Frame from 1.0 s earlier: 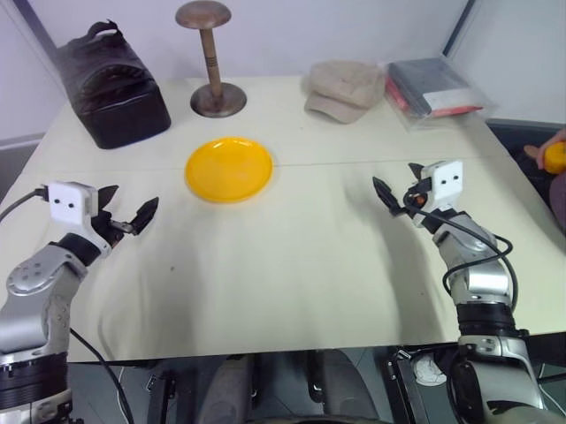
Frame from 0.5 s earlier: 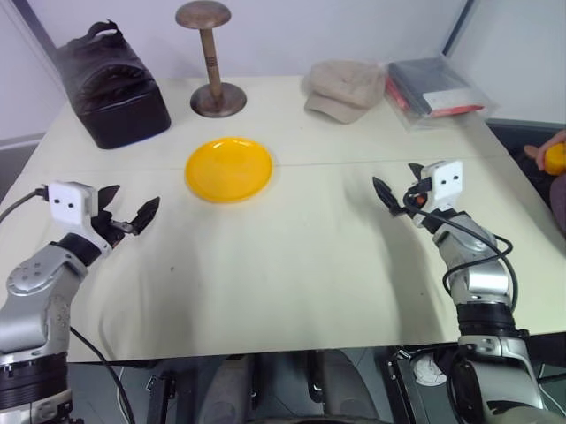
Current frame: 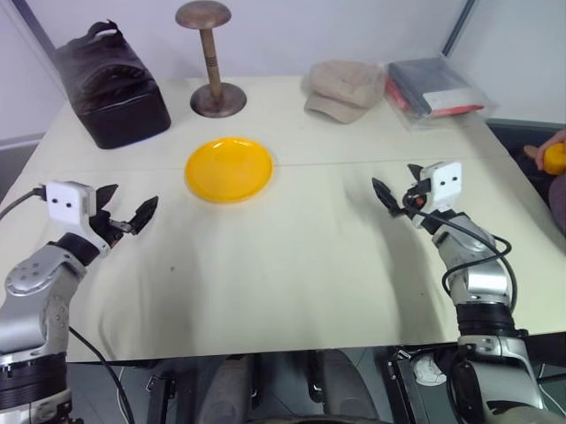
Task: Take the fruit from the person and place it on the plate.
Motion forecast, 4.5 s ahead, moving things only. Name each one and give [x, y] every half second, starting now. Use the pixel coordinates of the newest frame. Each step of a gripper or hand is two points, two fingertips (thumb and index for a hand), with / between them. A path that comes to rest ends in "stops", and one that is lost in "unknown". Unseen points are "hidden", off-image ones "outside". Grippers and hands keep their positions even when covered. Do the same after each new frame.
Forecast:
yellow bell pepper: [557, 159] [505, 115] [239, 95] [217, 121] [215, 122] [214, 122] [213, 124] [211, 128] [209, 154] [230, 163]
left gripper: [118, 185]/[157, 196] [116, 180]/[157, 193] [116, 177]/[157, 190] [122, 125]/[161, 157] [154, 125]/[189, 155] [191, 120]/[222, 149] [207, 108]/[240, 135] [209, 112]/[238, 130] [206, 137]/[236, 154] [229, 140]/[258, 156]
right gripper: [407, 164]/[371, 178] [407, 165]/[371, 178] [407, 165]/[371, 178] [404, 165]/[370, 179] [387, 162]/[356, 181] [365, 159]/[339, 184] [364, 162]/[337, 187] [366, 162]/[338, 186] [364, 165]/[335, 187] [365, 170]/[335, 192]
person's hand: [540, 169]/[550, 166] [513, 103]/[482, 108] [241, 79]/[256, 107] [218, 107]/[233, 126] [216, 107]/[232, 128] [216, 107]/[232, 129] [215, 110]/[232, 130] [258, 113]/[273, 132] [428, 138]/[439, 152] outside

